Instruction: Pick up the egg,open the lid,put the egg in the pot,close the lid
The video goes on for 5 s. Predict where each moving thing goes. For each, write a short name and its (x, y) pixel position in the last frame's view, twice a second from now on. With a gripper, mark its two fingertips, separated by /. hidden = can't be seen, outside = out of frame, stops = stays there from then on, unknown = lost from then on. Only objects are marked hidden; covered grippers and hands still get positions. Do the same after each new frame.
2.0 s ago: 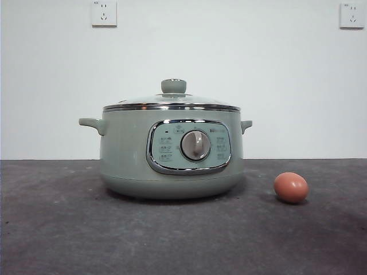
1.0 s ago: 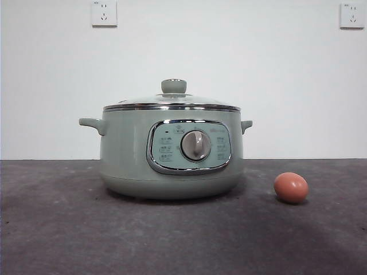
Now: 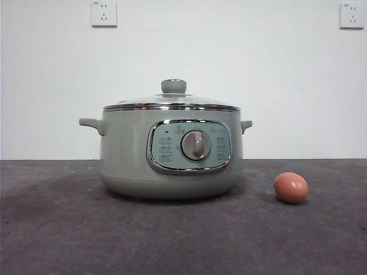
glass pot lid with knob: (172, 99) (172, 99) (172, 99) (172, 99) (172, 99) (172, 99) (172, 99) (172, 99) (170, 90) (137, 32) (79, 0)
left gripper: outside outside outside outside (113, 21)/(145, 6) (156, 80)/(189, 69) (162, 90)/(187, 85) (164, 90)/(184, 87) (161, 80)/(181, 76) (138, 20)/(159, 15) outside
right gripper: outside outside outside outside outside outside outside outside outside (327, 29)/(365, 52) (285, 114)/(335, 131)

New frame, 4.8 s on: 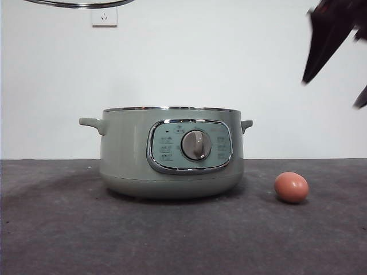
glass pot lid with knob: (79, 0) hidden hidden hidden hidden hidden hidden hidden hidden hidden (75, 12)
brown egg: (291, 187) (291, 187) (291, 187) (293, 188) (297, 159) (230, 128) (177, 103) hidden hidden hidden hidden
right gripper: (304, 83)/(355, 107) (262, 151)/(311, 159) (263, 179)/(312, 185) (276, 187)/(305, 186) (280, 158)/(309, 156) (216, 126)/(241, 126) (165, 110)/(187, 111) (165, 143)/(190, 145) (164, 102)/(198, 108) (174, 28)/(206, 40) outside

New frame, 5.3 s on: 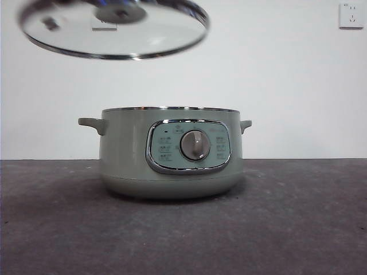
glass pot lid with knob: (114, 25) (157, 77) (171, 90) (170, 97) stops
left gripper: outside (149, 62)/(170, 58) (164, 76)/(183, 74) (163, 88)/(183, 85) (164, 91)/(184, 88) (161, 93)/(185, 90) outside outside outside outside outside

